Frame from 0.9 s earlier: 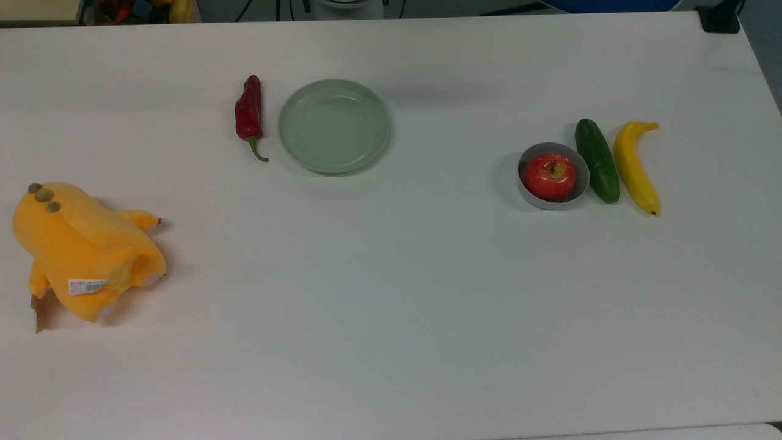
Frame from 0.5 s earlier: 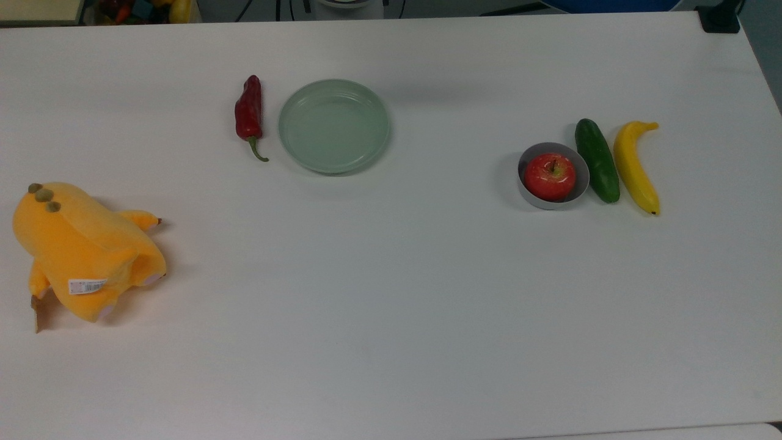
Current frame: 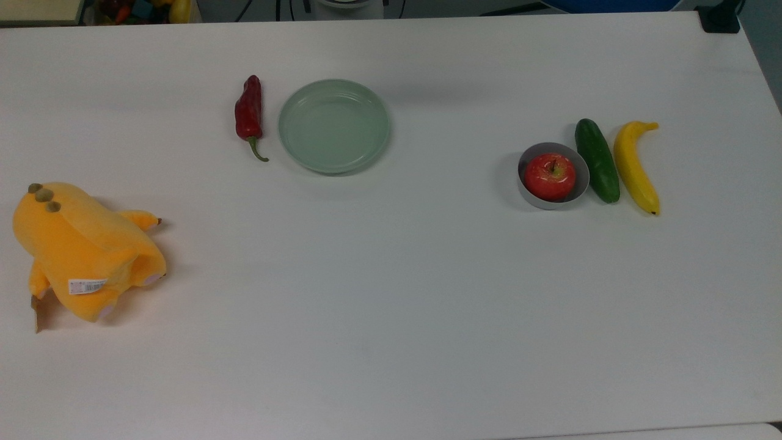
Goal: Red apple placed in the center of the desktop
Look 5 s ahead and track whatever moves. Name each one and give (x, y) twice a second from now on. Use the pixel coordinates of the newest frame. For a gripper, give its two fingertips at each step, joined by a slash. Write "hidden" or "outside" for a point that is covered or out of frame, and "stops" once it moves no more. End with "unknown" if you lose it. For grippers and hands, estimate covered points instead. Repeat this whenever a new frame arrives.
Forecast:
red apple: (550, 177) (550, 177) (550, 177) (550, 177) (550, 177) (550, 177) (550, 177) (551, 177) (556, 177) (558, 171) (530, 113)
black two-finger gripper: outside outside outside outside (477, 72)/(548, 59) (519, 134)/(582, 121) (526, 163)/(586, 146) (526, 176)/(580, 161) (532, 182)/(578, 166) (534, 175)/(582, 159) (504, 116)/(558, 105)

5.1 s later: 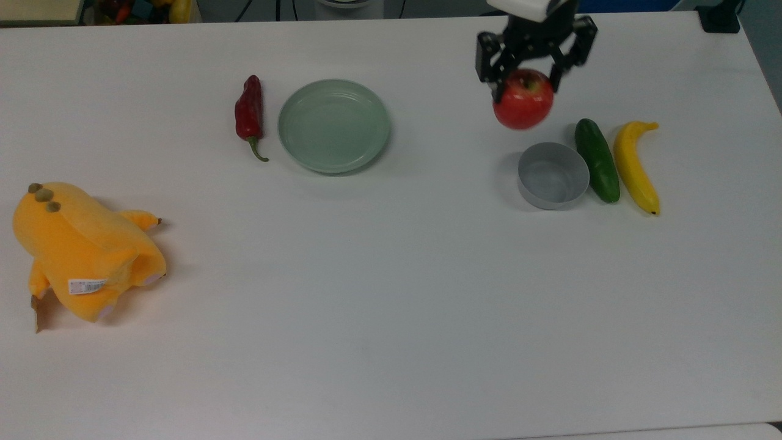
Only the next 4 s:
red apple: (523, 99) (454, 68) (422, 98) (416, 134) (408, 140) stops
black two-finger gripper: (496, 103)/(552, 92) (429, 74)/(483, 61) (400, 104)/(445, 91) (395, 139)/(439, 128) (381, 139)/(436, 133) (366, 103)/(428, 101) (346, 66)/(417, 67) outside outside

